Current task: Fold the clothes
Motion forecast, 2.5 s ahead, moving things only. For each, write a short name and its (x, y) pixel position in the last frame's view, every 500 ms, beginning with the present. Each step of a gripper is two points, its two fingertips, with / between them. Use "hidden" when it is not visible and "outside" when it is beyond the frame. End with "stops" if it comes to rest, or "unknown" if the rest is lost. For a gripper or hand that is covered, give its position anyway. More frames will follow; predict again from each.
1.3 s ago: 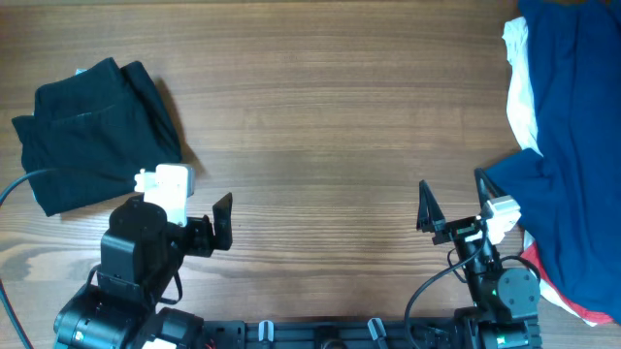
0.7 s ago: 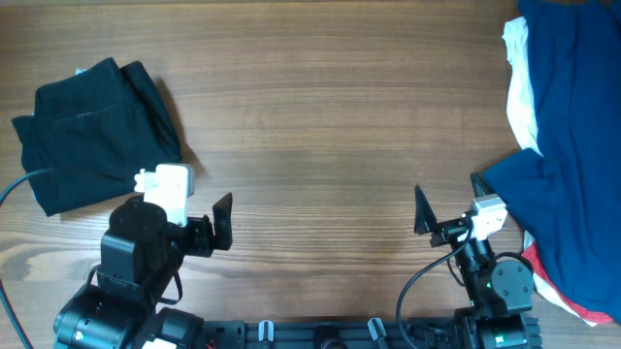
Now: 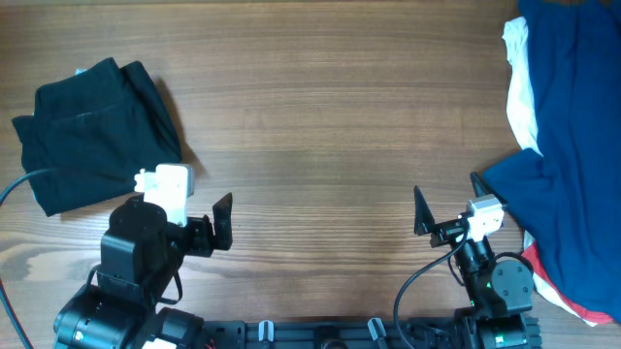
robot's left gripper: (172, 190)/(230, 196) (172, 190)/(230, 196) (144, 216)/(200, 210) (162, 182)/(214, 184) (178, 183)/(227, 189) (179, 183)/(228, 189)

